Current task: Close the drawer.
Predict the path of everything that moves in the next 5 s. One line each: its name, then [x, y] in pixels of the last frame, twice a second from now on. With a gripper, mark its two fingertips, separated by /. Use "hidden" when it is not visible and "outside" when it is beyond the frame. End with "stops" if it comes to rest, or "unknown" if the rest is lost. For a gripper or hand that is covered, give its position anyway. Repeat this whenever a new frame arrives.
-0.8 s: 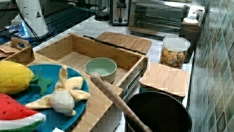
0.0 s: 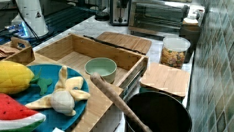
wooden drawer with black handle: [93, 64] [93, 64] [93, 64] [93, 64] [93, 64] [93, 64] [92, 65] [87, 68] [75, 78] [65, 85] [56, 92]
black robot gripper: outside outside [126, 26]/[128, 24] [128, 38]/[129, 37] [125, 43]/[127, 42] [122, 47]/[124, 46] [119, 49]/[121, 49] [115, 52]/[117, 51] [106, 60]/[107, 59] [96, 68]/[98, 67] [87, 75]/[89, 74]

